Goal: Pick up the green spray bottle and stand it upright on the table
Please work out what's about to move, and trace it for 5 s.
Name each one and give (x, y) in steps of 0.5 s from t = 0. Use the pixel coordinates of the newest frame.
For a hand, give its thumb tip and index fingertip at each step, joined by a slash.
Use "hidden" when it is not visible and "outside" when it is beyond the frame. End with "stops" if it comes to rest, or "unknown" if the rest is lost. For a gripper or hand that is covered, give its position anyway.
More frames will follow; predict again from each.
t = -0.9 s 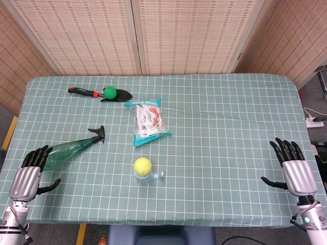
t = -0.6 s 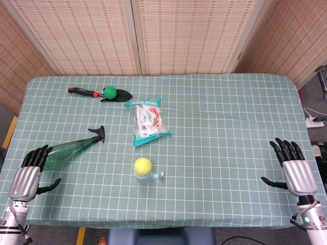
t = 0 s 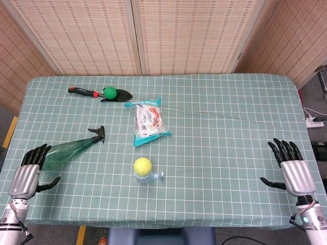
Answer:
green spray bottle: (65, 152) (65, 152) (65, 152) (65, 152) (65, 152) (65, 152) (65, 152) (65, 152) (65, 150) (68, 141) (74, 124)
left robot hand: (59, 177)/(51, 146) (66, 154)/(57, 121) (96, 155)/(92, 126) (98, 151)/(91, 124) (90, 152)/(82, 126) (86, 153)/(78, 128) (84, 154)/(76, 131) (82, 154)/(75, 134) (81, 152)/(73, 135) (84, 143)/(75, 126) (87, 127)/(75, 112)

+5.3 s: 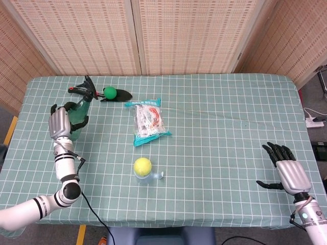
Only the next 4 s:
green spray bottle: (78, 112) (74, 112) (72, 115) (73, 119) stops
left robot hand: (87, 117)/(75, 104) (82, 111)/(67, 101) (78, 113)/(62, 105) (78, 115)/(60, 109) (82, 118)/(61, 109) (82, 120)/(54, 106) (76, 123)/(49, 106) (64, 135)/(39, 116) (49, 157)/(40, 134)
right robot hand: (256, 181)/(263, 145) (260, 180)/(268, 145) (262, 179)/(272, 145) (263, 178)/(274, 144) (262, 178)/(273, 144) (261, 178)/(271, 144) (257, 178)/(267, 143) (254, 180)/(262, 144) (254, 184)/(261, 147)

